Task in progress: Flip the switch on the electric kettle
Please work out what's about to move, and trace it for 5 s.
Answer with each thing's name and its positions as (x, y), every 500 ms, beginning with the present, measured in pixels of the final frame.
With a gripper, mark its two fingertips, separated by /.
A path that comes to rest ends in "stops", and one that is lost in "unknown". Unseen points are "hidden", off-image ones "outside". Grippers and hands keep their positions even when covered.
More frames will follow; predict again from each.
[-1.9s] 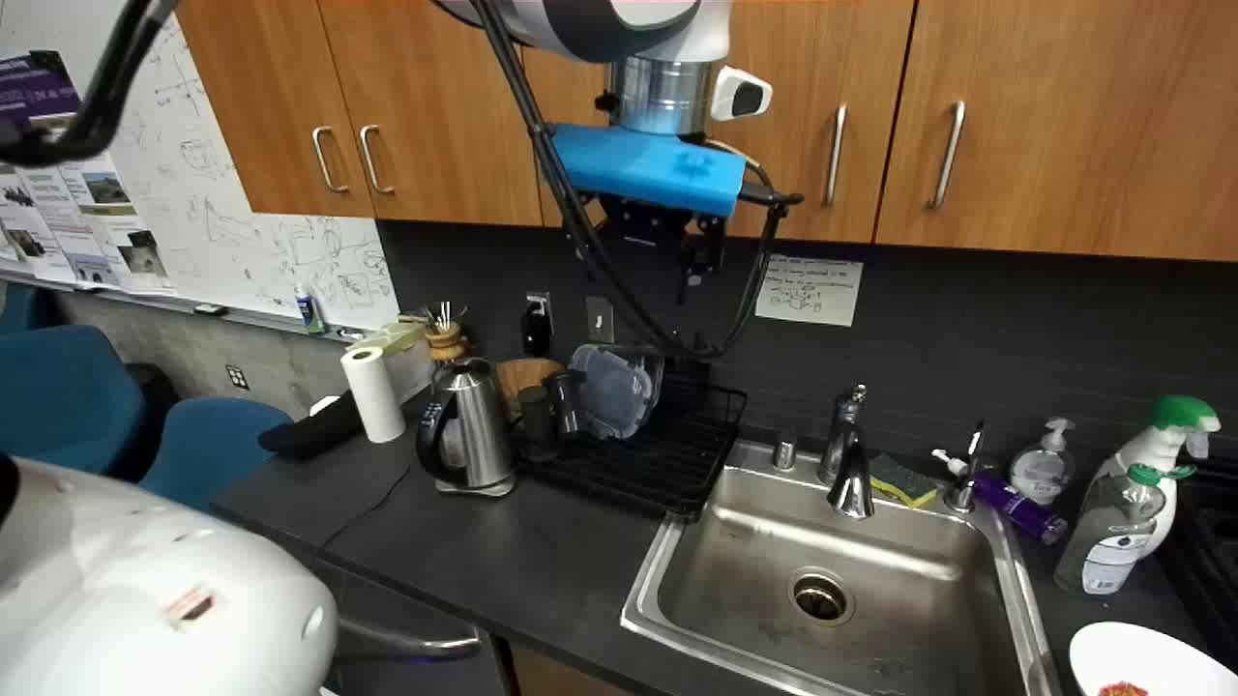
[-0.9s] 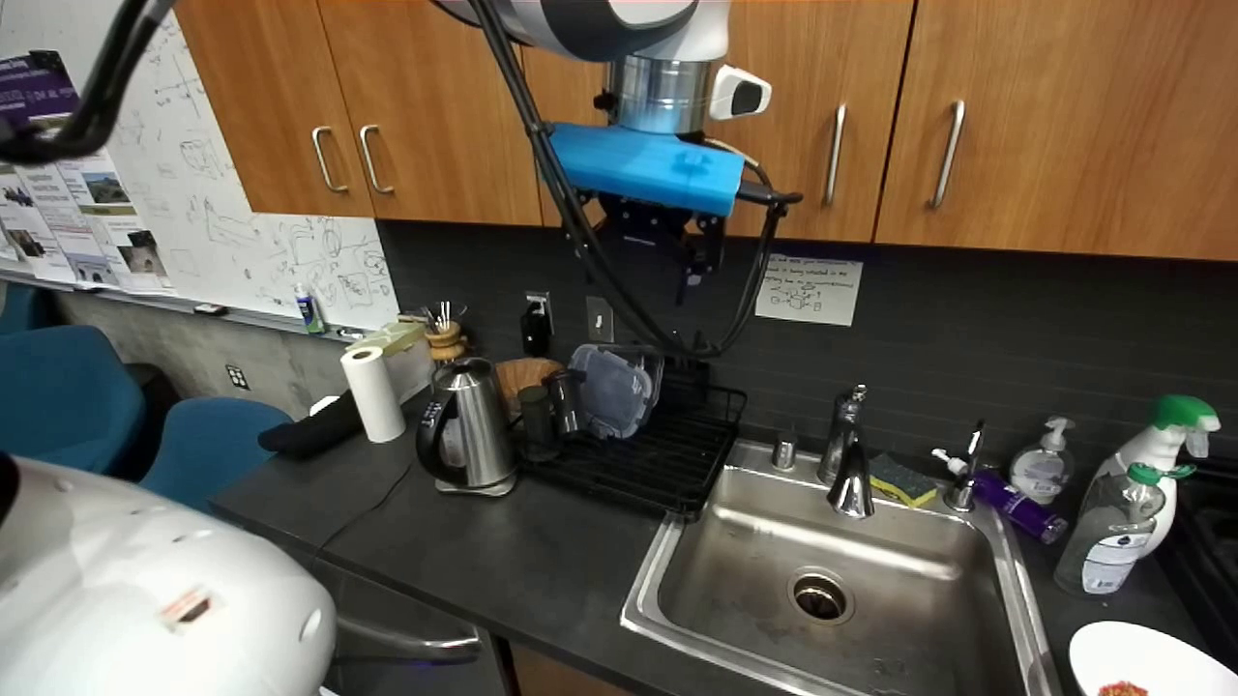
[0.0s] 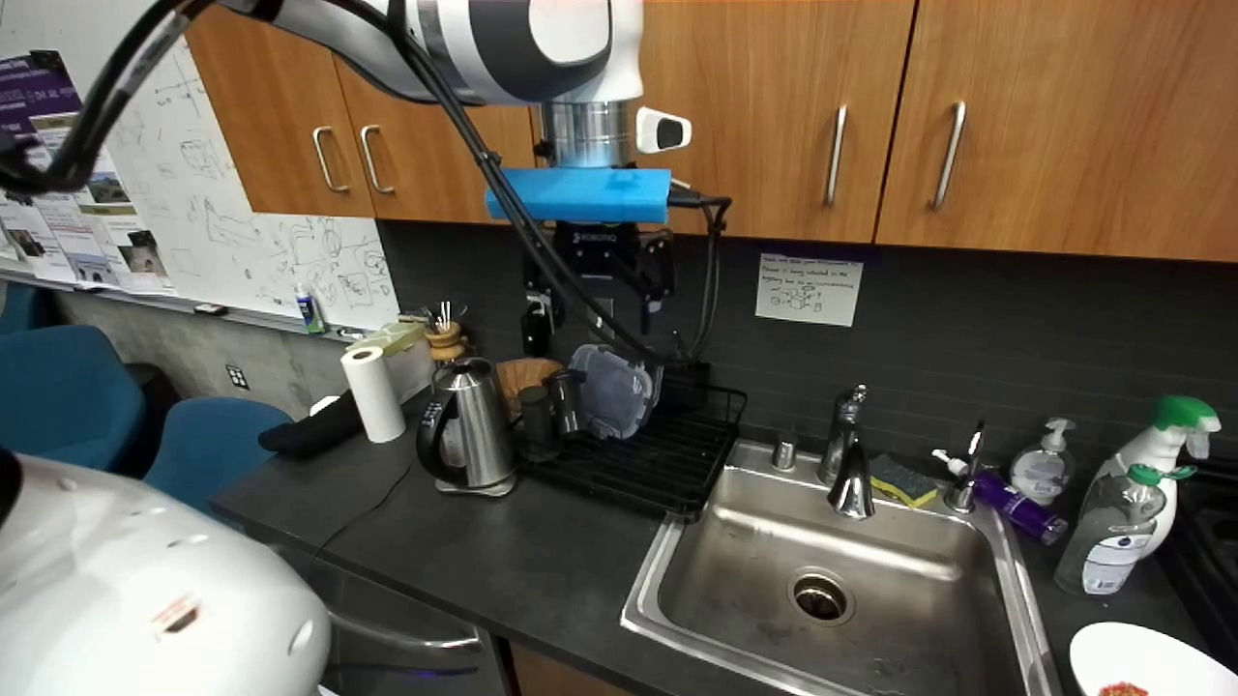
gripper: (644, 331)/(566, 326) (635, 339)/(557, 344) (626, 327)/(555, 350) (597, 349)/(528, 372) (574, 358)/(507, 386) (570, 384)/(503, 413) (577, 384)/(511, 414) (533, 378)/(476, 408) (471, 366)/(425, 395) (438, 386)/(403, 414) (418, 419)/(388, 441)

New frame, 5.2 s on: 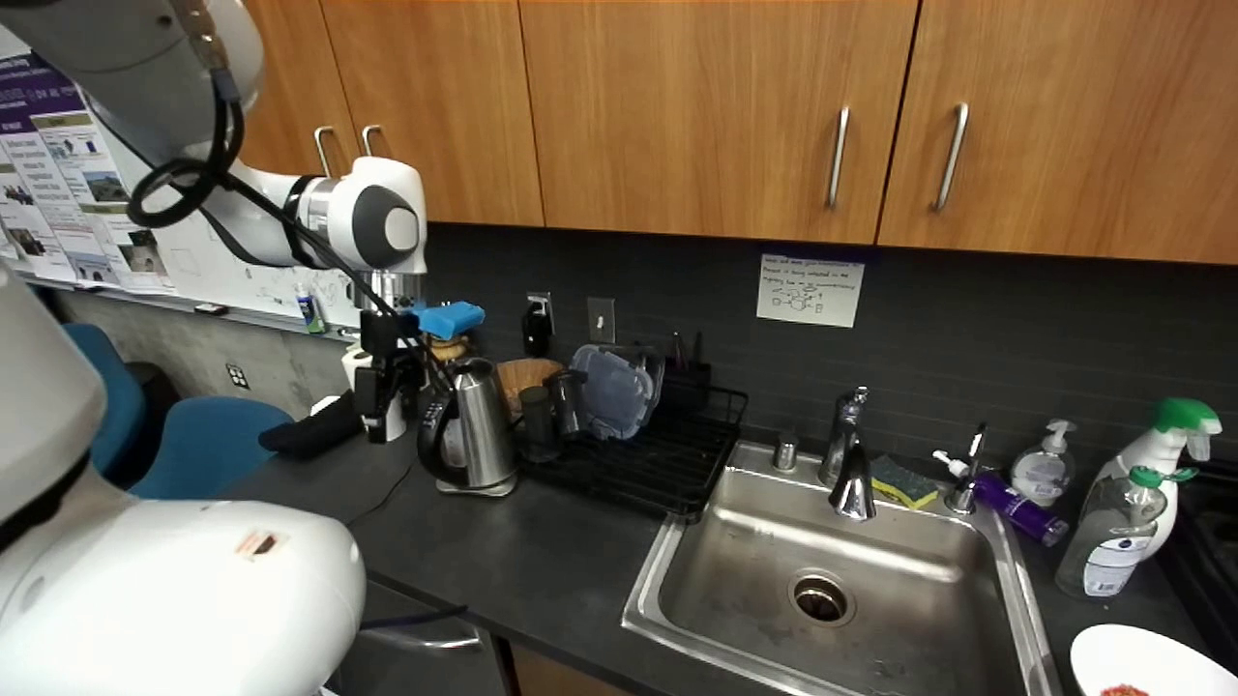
gripper: (410, 421)/(382, 442) (399, 410)/(376, 429) (393, 409)/(375, 425) (389, 404)/(384, 408) (403, 409)/(402, 409) (406, 413)/(406, 413) (405, 421)/(404, 422) (400, 430)/(400, 430) stops

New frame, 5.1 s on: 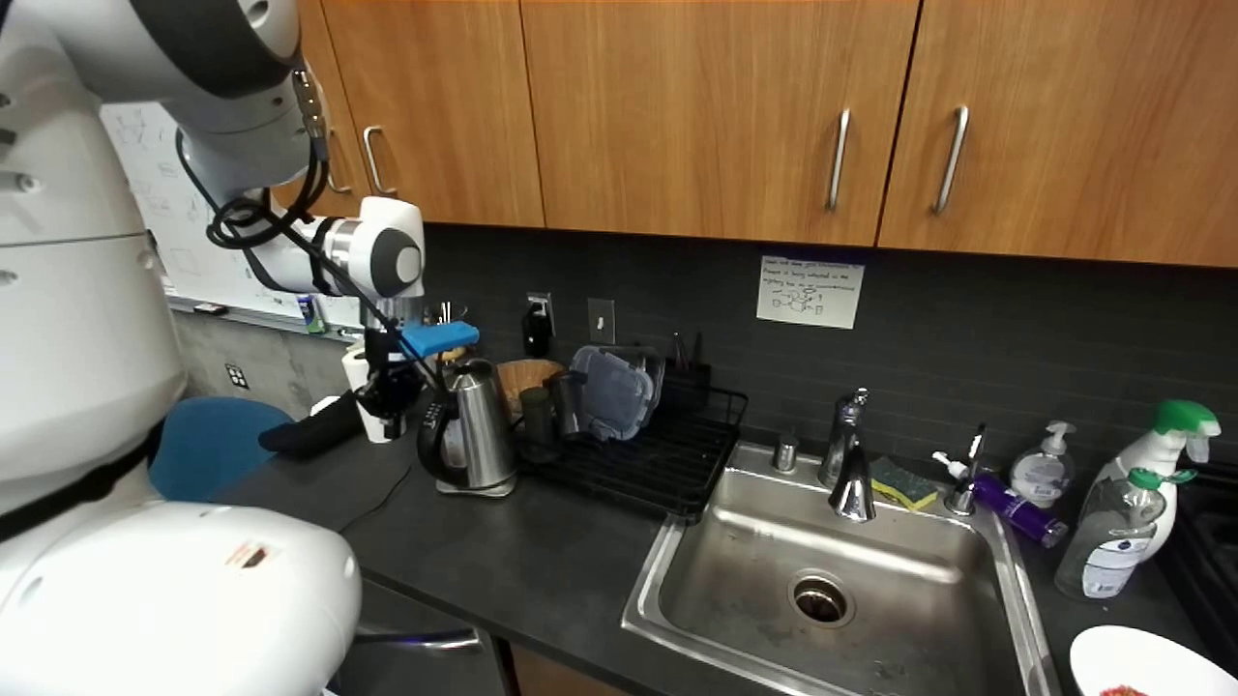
gripper: (394, 437)/(394, 437) (401, 437)/(401, 437) (404, 438)/(404, 438) (401, 430)/(400, 430) (403, 422)/(402, 423) (406, 435)/(406, 435) (408, 434)/(408, 434) (419, 431)/(418, 431) (430, 426)/(430, 426) stops

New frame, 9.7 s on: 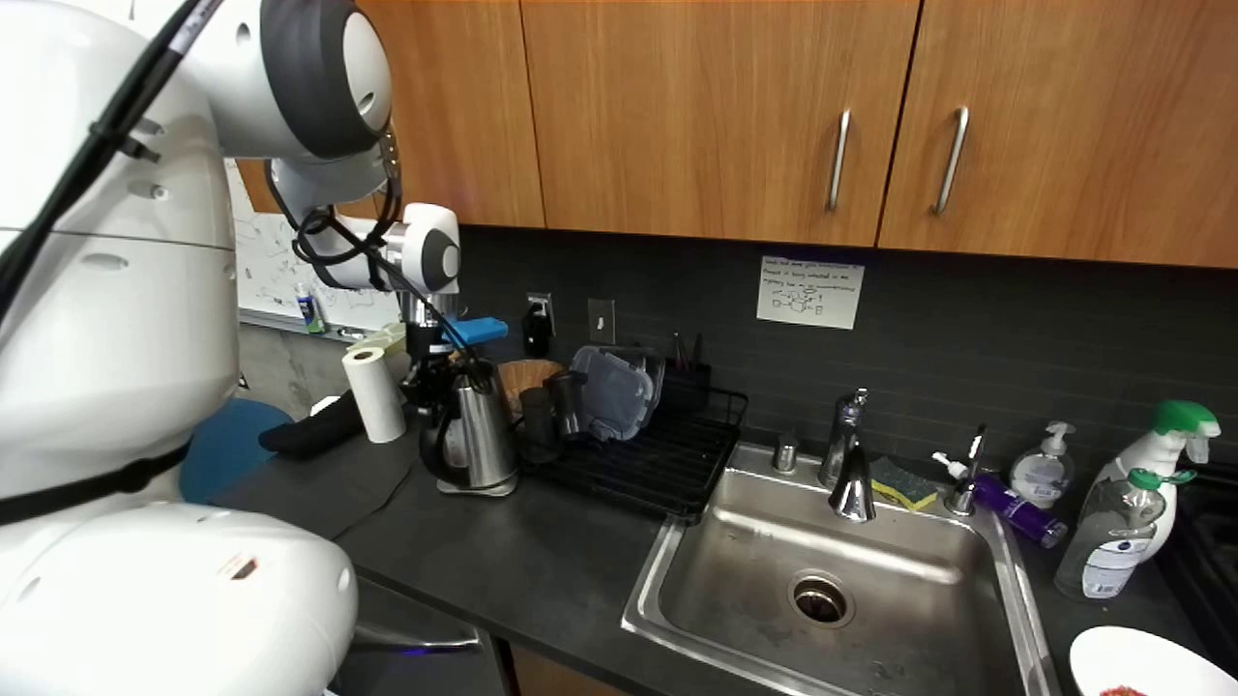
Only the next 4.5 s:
gripper: (431, 426)/(431, 426) (431, 426)/(431, 426) (430, 426)/(429, 427) (414, 420)/(414, 420) (408, 408)/(408, 408) (423, 401)/(422, 401) (434, 375)/(434, 376) (460, 356)/(459, 357) (465, 364)/(464, 365) (460, 380)/(459, 380)

